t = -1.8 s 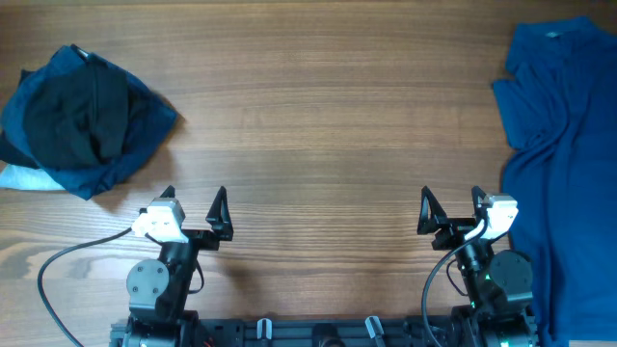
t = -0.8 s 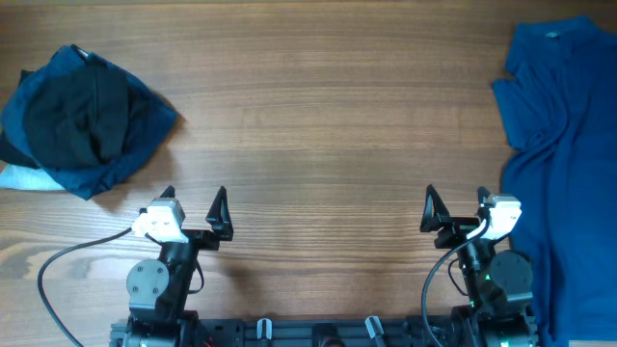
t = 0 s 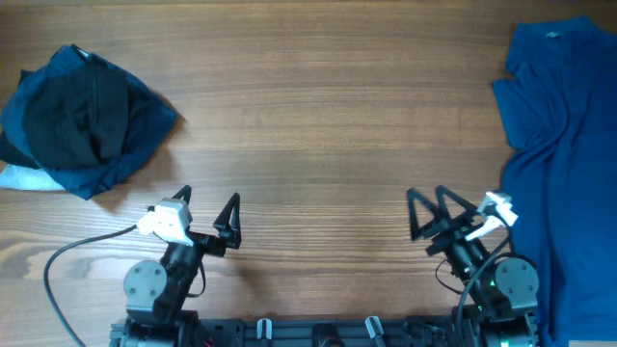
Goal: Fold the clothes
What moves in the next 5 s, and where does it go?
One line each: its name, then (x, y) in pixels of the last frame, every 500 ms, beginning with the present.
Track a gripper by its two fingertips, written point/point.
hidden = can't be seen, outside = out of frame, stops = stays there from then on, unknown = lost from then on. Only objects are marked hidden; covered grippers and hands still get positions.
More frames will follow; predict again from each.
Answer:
blue polo shirt: (578, 179) (578, 179) (578, 179) (578, 179) (577, 179) (496, 164) (444, 169) (413, 177) stops
robot's left gripper: (189, 186)/(234, 194) (177, 159)/(227, 153) (174, 133)/(226, 126) (175, 137)/(227, 130) (180, 137)/(231, 131) (158, 143)/(213, 135) (112, 143)/(176, 131) (211, 151)/(248, 146) (248, 175)/(251, 175) (189, 194)/(189, 194) (235, 141)/(276, 141)
robot's right gripper: (406, 194)/(432, 188) (385, 146)/(422, 152) (458, 70)/(496, 89) (494, 89)/(517, 107) (499, 109)/(500, 110) (318, 131)/(319, 131) (241, 203)/(250, 194) (372, 112)/(403, 118) (422, 111)/(453, 123) (451, 117)/(481, 134) (445, 120)/(479, 138)

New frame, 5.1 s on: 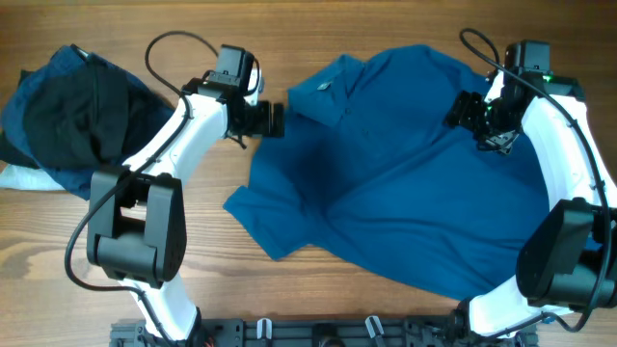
blue polo shirt: (413, 175) (413, 175) (388, 170) (362, 168) (362, 168) (361, 159) (361, 159) (359, 154) stops
robot's left gripper: (243, 124)/(284, 124) (271, 111)/(292, 115) (227, 140)/(228, 140) (173, 157)/(196, 151) (193, 120)/(222, 114) (214, 124)/(253, 114) (225, 120)/(245, 117) (222, 121)/(248, 118) (217, 116)/(253, 113) (210, 142)/(249, 137) (208, 140)/(249, 136)
robot's right gripper: (444, 122)/(478, 140) (440, 125)/(473, 143) (447, 130)/(483, 147) (481, 124)/(510, 142) (506, 155)/(506, 155) (500, 76)/(505, 84) (449, 106)/(454, 110) (410, 114)/(410, 114) (449, 110)/(461, 126) (496, 188)/(517, 216) (518, 229)/(518, 229)

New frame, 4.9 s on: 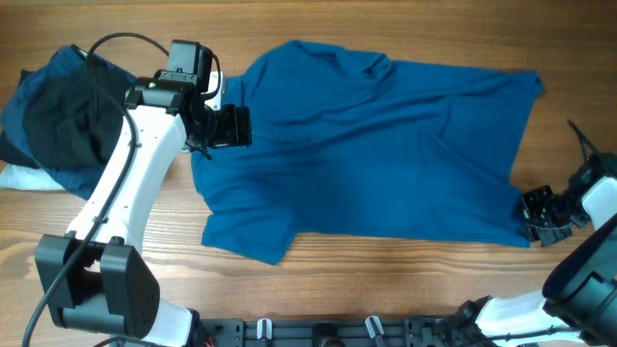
blue polo shirt: (357, 151) (361, 155) (365, 158) (367, 160) (367, 159) (353, 148) (336, 138) (335, 138) (341, 135) (349, 134) (355, 135)
robot's left gripper: (208, 140)/(249, 136) (208, 139)/(250, 135) (207, 135)/(251, 131) (237, 90)/(264, 92) (246, 76)/(274, 84) (227, 66)/(227, 66) (182, 70)/(219, 61) (136, 56)/(189, 45) (161, 71)/(215, 64) (172, 83)/(226, 78) (183, 173)/(230, 163)
robot's right gripper: (513, 222)/(516, 229) (524, 217)/(530, 242) (553, 255)/(553, 255) (562, 197)/(565, 211) (521, 184)/(527, 199) (519, 186)/(525, 201) (509, 174)/(521, 192) (481, 143)/(500, 161) (492, 139)/(492, 140) (528, 130)/(535, 142) (542, 145)/(547, 173)

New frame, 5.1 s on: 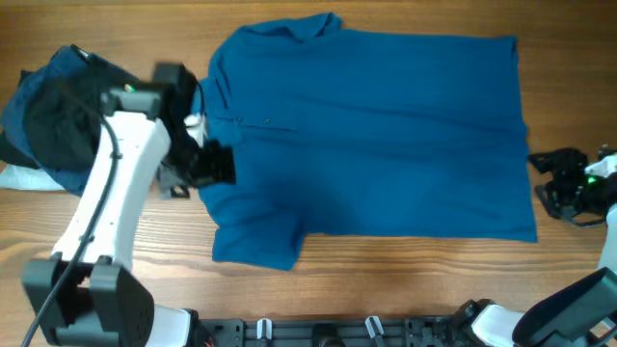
blue polo shirt: (357, 135) (356, 135) (357, 135) (357, 135) (358, 135) (358, 123) (359, 107) (359, 100) stops
robot's left gripper: (193, 197)/(235, 186) (227, 268)/(246, 258) (245, 259)/(264, 248) (260, 253)/(260, 253) (260, 250)/(260, 249) (258, 219)/(258, 219) (254, 148)/(254, 148) (249, 113)/(249, 113) (227, 115)/(272, 117) (217, 157)/(240, 155) (226, 166)/(227, 166)
robot's right gripper: (528, 159)/(535, 187) (500, 189)/(514, 217) (501, 188)/(516, 216) (513, 193)/(531, 226) (513, 228)/(514, 230) (533, 196)/(533, 196) (532, 164)/(532, 164) (524, 154)/(524, 155) stops

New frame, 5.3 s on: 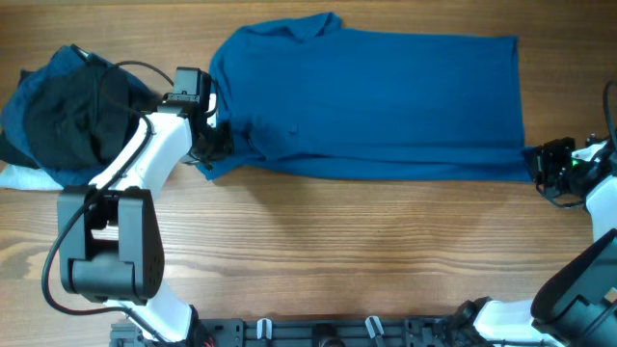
robot's left gripper: (219, 153)/(219, 153) (215, 131)/(223, 131) (214, 140)/(223, 140) (211, 145)/(225, 146) (210, 147)/(226, 148) (213, 146)/(231, 147) (273, 132)/(292, 143) (284, 147)/(288, 150) (283, 125)/(283, 125) (251, 86)/(288, 108) (213, 155)/(247, 160)
robot's right gripper: (524, 154)/(525, 154) (525, 156)/(525, 157) (529, 127)/(533, 149) (515, 150)/(521, 167) (507, 142)/(507, 142) (506, 116)/(507, 128) (506, 110)/(509, 121) (506, 121)/(513, 135) (510, 122)/(518, 139) (511, 123)/(520, 140) (504, 147)/(514, 167)

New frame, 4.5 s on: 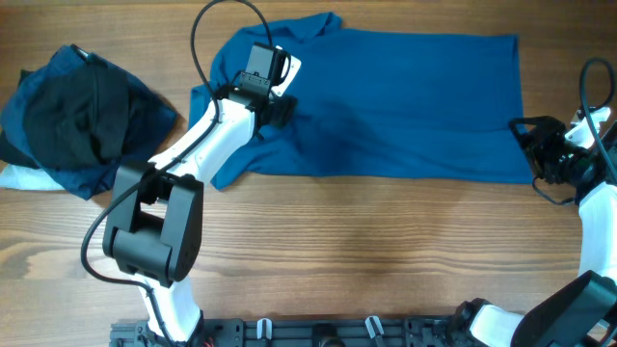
blue polo shirt: (359, 102) (360, 102) (360, 102) (360, 103) (360, 103) (355, 106) (351, 108) stops
robot's left gripper: (254, 88)/(286, 107) (215, 154)/(250, 161) (213, 176)/(213, 176) (202, 177)/(207, 176) (217, 170)/(229, 166) (197, 174)/(197, 174) (196, 172)/(198, 172) (196, 172)/(196, 172) (189, 172)/(192, 171) stops
robot's right gripper: (511, 123)/(520, 139) (504, 147)/(515, 166) (518, 127)/(530, 144) (517, 156)/(522, 162) (525, 162)/(528, 167) (532, 167)/(537, 173) (508, 169)/(515, 177) (525, 170)/(525, 170) (506, 159)/(523, 176) (507, 163)/(507, 163) (521, 163)/(522, 163)

